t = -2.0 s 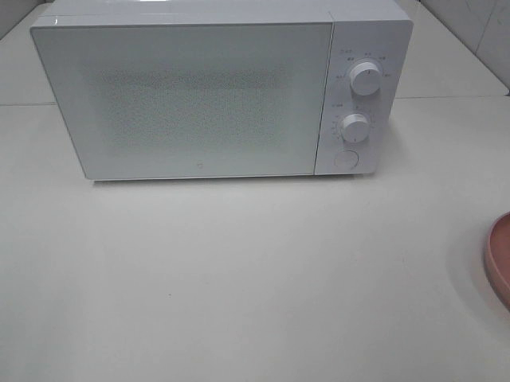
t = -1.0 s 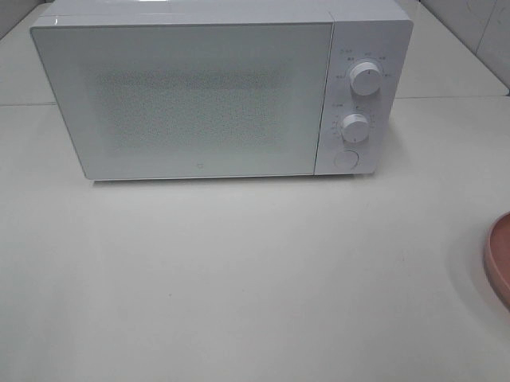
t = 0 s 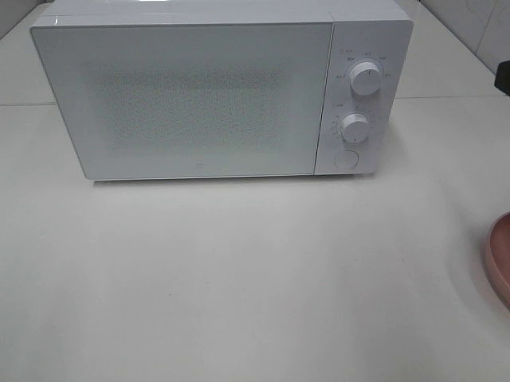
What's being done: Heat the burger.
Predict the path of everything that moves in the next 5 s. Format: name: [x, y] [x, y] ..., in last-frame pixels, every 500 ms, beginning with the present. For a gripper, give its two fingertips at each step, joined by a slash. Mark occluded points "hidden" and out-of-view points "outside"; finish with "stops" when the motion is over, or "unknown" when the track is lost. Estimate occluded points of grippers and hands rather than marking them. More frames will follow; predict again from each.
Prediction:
black robot gripper: [497, 80]/[500, 70] [441, 77]/[443, 68] [380, 110]/[382, 101] [349, 130]/[351, 123] [373, 140]/[373, 134] [373, 153]/[371, 148] [358, 159]/[357, 154] [360, 168]/[359, 164] [371, 172]/[371, 167] [355, 170]/[355, 165] [348, 167]/[347, 162]

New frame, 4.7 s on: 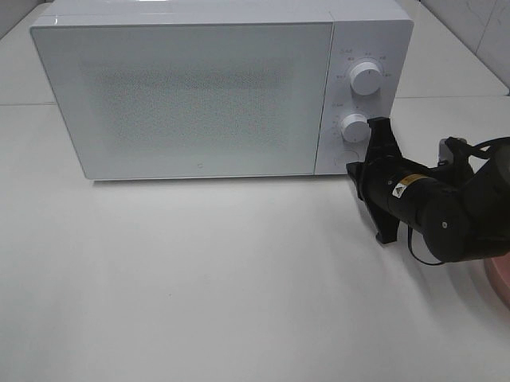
white microwave door: [191, 104] [191, 104] [191, 104] [191, 104] [191, 104] [191, 106] [181, 126] [150, 163] [116, 183] stops
black robot gripper: [349, 169]/[348, 165] [347, 165]/[346, 160] [345, 161]/[345, 156] [345, 161]/[344, 156] [344, 161]/[343, 156] [342, 160]/[341, 156] [340, 160]/[339, 155] [340, 160]/[339, 155] [340, 161]/[339, 156] [354, 159]/[353, 154] [367, 152]/[366, 148]

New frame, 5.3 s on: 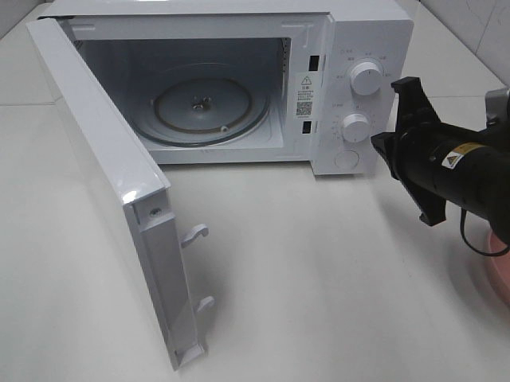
black robot gripper: [374, 143]/[373, 138] [377, 162]/[376, 157] [368, 192]/[368, 181] [413, 236]/[408, 215] [442, 256]/[444, 230] [471, 262]/[477, 235] [471, 274]/[489, 245] [454, 291]/[484, 260] [455, 296]/[490, 264] [477, 292]/[498, 269] [494, 288]/[505, 272]

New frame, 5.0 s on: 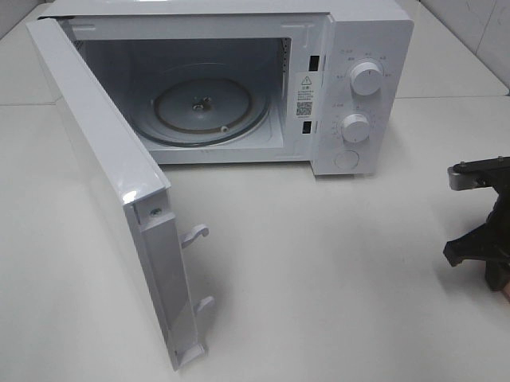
pink plate: [508, 263] [508, 265] [508, 266] hidden hidden hidden hidden [499, 234] [470, 227] [442, 219] [402, 206]
burger: hidden hidden hidden hidden hidden hidden hidden hidden hidden [395, 170] [375, 166]
black robot gripper: [494, 288]/[505, 272] [488, 292]/[498, 276] [483, 290]/[493, 274] [498, 262]/[505, 248] [507, 249]/[508, 234] [498, 250]/[501, 235] [473, 256]/[479, 241] [453, 259]/[458, 244] [435, 256]/[439, 241] [418, 254]/[420, 238] [396, 243]/[397, 227]

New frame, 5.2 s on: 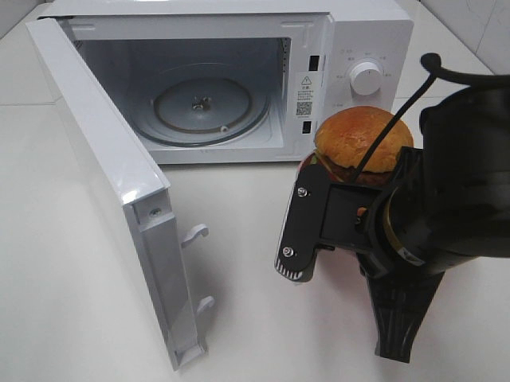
pink plate: [382, 199] [329, 191] [302, 190] [280, 180] [273, 163] [263, 150] [256, 148] [244, 149] [224, 147] [209, 141] [203, 135]
burger: [362, 162] [304, 160] [273, 164] [251, 153] [248, 139] [239, 127] [233, 126] [221, 127] [201, 127] [188, 123] [181, 115]
black robot gripper: [386, 236]/[386, 220] [361, 221]/[360, 205] [347, 216]/[346, 201] [334, 201]/[333, 186] [335, 180]/[334, 165] [332, 166]/[334, 150] [327, 164]/[330, 149] [311, 164]/[313, 149] [285, 162]/[287, 146] [261, 154]/[263, 140] [244, 146]/[245, 133]

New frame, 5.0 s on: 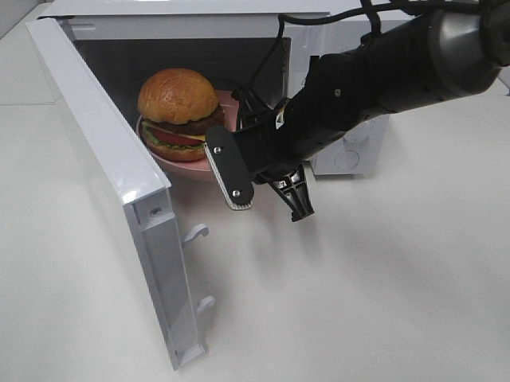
pink plate: [203, 135] [204, 126] [207, 119] [210, 112] [214, 106] stops
burger: [181, 115] [181, 109] [183, 101] [186, 93] [188, 85] stops
black robot gripper: [244, 146]/[245, 133] [238, 136]/[239, 123] [236, 132]/[236, 120] [233, 128]/[234, 116] [231, 124]/[231, 112] [236, 139]/[237, 106] [247, 154]/[250, 104] [270, 166]/[278, 115] [306, 167]/[323, 143] [378, 186]/[385, 145] [434, 191]/[443, 142]

